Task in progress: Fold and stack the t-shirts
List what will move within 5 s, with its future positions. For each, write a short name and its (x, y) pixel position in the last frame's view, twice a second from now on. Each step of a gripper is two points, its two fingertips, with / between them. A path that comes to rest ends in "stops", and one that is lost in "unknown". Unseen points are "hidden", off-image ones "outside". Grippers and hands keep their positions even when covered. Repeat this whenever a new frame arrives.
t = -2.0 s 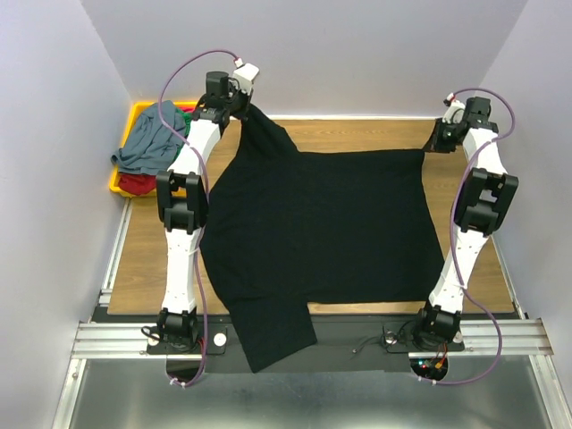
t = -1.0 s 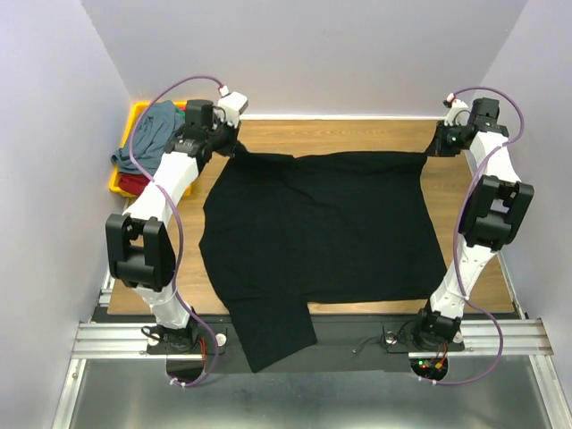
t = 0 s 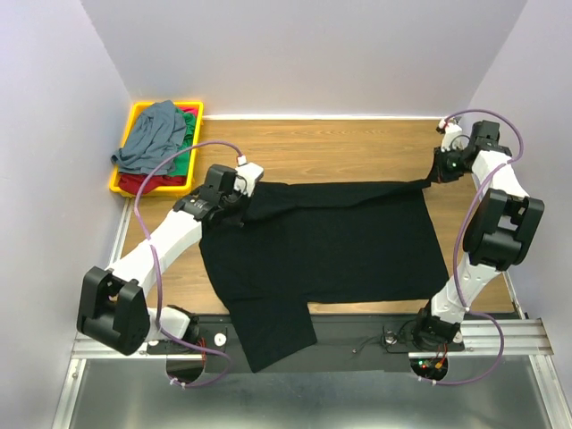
black t-shirt: (313, 252) (313, 252) (313, 252) (313, 252) (313, 252) (313, 252) (313, 252) (313, 252) (313, 252) (314, 246) (315, 233)
robot's left gripper: (243, 213)/(243, 213) (248, 224)/(248, 224) (259, 215)/(259, 215) (262, 233)/(262, 233) (260, 236)/(268, 248) (267, 210)/(277, 220) (266, 204)/(277, 213) (274, 215)/(281, 221) (296, 234)/(300, 240) (243, 187)/(251, 192) (228, 194)/(236, 196)
robot's right gripper: (428, 179)/(428, 179) (430, 187)/(430, 187) (433, 183)/(433, 183) (433, 187)/(433, 187) (429, 199)/(443, 193) (426, 184)/(439, 181) (422, 190)/(433, 188) (422, 190)/(433, 188) (423, 188)/(433, 187) (412, 180)/(418, 179) (408, 192)/(412, 191)

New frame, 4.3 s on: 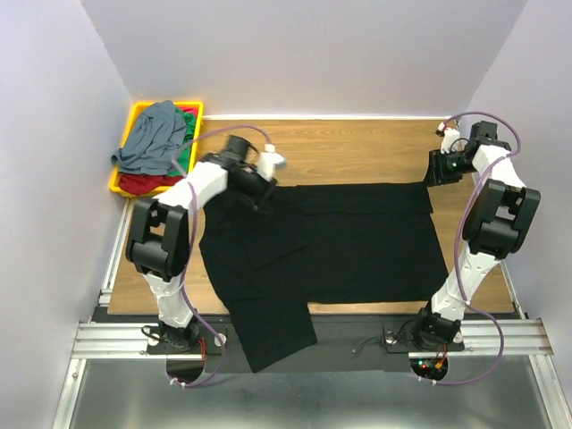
black t-shirt: (313, 252) (315, 239) (316, 226) (318, 213) stops
robot's left gripper: (266, 206)/(273, 212) (235, 193)/(242, 196) (231, 181)/(239, 183) (237, 155)/(248, 159) (235, 147)/(247, 160) (260, 239)/(263, 254) (265, 245)/(267, 261) (271, 274)/(268, 293) (271, 298)/(263, 317) (266, 302)/(266, 302) (274, 279)/(274, 279)
robot's right gripper: (422, 185)/(430, 183) (403, 187)/(407, 186) (410, 182)/(413, 182) (405, 162)/(417, 161) (415, 173)/(440, 160) (432, 255)/(438, 244) (436, 262)/(443, 251) (441, 256)/(441, 256) (441, 249)/(441, 249) (441, 248)/(441, 248) (444, 240)/(444, 240)

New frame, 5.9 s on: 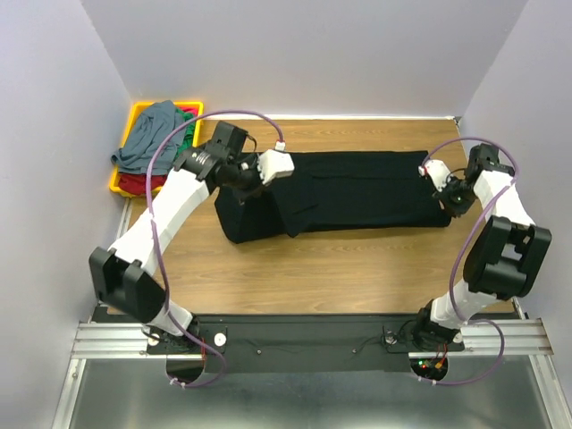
black t-shirt: (324, 192) (325, 189) (324, 187) (325, 186) (325, 185) (325, 185) (325, 185) (326, 185) (328, 191) (329, 202) (329, 205)
robot's left gripper: (262, 194)/(262, 194) (263, 165)/(263, 165) (257, 165)/(257, 165) (257, 159)/(257, 159) (261, 155)/(263, 159) (224, 161)/(238, 170) (231, 214)/(243, 221) (235, 222)/(241, 226) (230, 227)/(230, 227) (223, 244)/(223, 244) (217, 209)/(224, 214)
robot's right gripper: (448, 213)/(448, 213) (445, 197)/(445, 197) (435, 185)/(435, 185) (433, 189)/(433, 189) (428, 187)/(435, 182) (428, 183)/(440, 177) (422, 203)/(432, 199) (422, 206)/(431, 202) (426, 207)/(435, 203) (430, 230)/(439, 224) (411, 184)/(421, 176)

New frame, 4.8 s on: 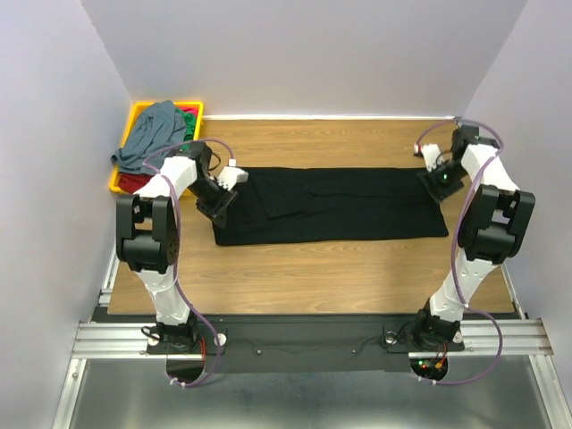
robot's left gripper: (219, 222)/(225, 227) (221, 196)/(227, 199) (234, 178)/(241, 177) (231, 176)/(239, 173) (233, 170)/(241, 167) (244, 169)/(252, 167) (247, 173)/(255, 170) (252, 177)/(258, 175) (256, 167)/(256, 167) (261, 153)/(261, 153) (262, 156)/(262, 156)
robot's right gripper: (428, 207)/(440, 199) (340, 180)/(345, 174) (281, 209)/(286, 200) (270, 218)/(274, 206) (271, 217)/(272, 213) (273, 211)/(273, 211) (278, 199)/(278, 199) (278, 199)/(278, 199) (285, 192)/(285, 192) (295, 179)/(295, 179) (298, 170)/(298, 170)

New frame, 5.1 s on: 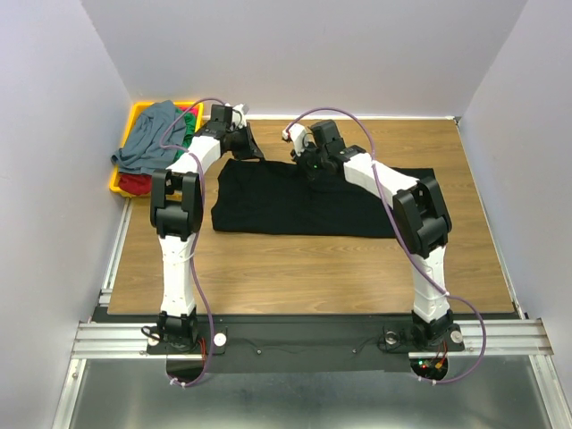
black t-shirt: (327, 200) (327, 200) (327, 200) (327, 200) (327, 200) (327, 200) (327, 200) (327, 202) (319, 221) (318, 221) (313, 224)
robot's left gripper: (262, 156)/(262, 156) (257, 176)/(257, 176) (249, 176)/(249, 176) (247, 173)/(247, 173) (236, 179)/(241, 179) (241, 165)/(243, 165) (266, 198)/(267, 198) (269, 164)/(270, 164) (275, 147)/(277, 148) (272, 171)/(273, 171) (285, 167)/(285, 167)
robot's right gripper: (298, 170)/(298, 170) (299, 183)/(299, 183) (294, 188)/(294, 188) (287, 202)/(287, 201) (284, 214)/(290, 204) (331, 181)/(337, 176) (393, 193)/(399, 191) (377, 230)/(382, 227) (352, 235)/(356, 231) (351, 249)/(354, 247) (326, 260)/(328, 259)

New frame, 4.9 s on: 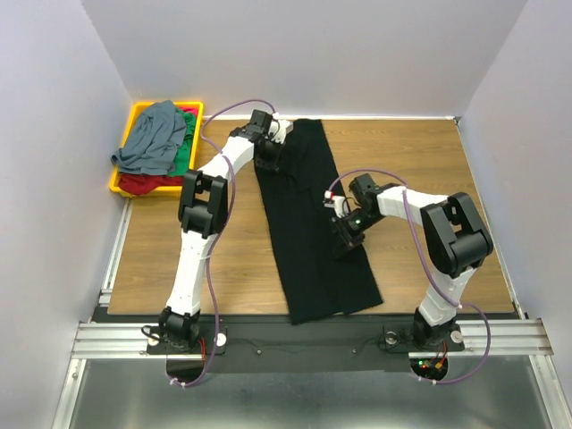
black t-shirt: (314, 225) (311, 220) (309, 216) (309, 214) (310, 209) stops
robot's left gripper: (280, 172)/(280, 172) (289, 161)/(291, 162) (285, 147)/(288, 148) (282, 197)/(284, 197) (283, 188)/(286, 188) (239, 131)/(262, 155) (264, 235)/(264, 261) (274, 281)/(269, 299) (275, 285)/(269, 302) (277, 288)/(271, 302) (275, 291)/(275, 291)
robot's right gripper: (332, 258)/(335, 257) (317, 242)/(322, 240) (326, 191)/(332, 189) (324, 191)/(329, 190) (322, 182)/(331, 181) (349, 176)/(366, 150) (374, 272)/(372, 238) (365, 303)/(357, 285) (353, 301)/(347, 291) (348, 293)/(347, 290) (348, 291)/(348, 291)

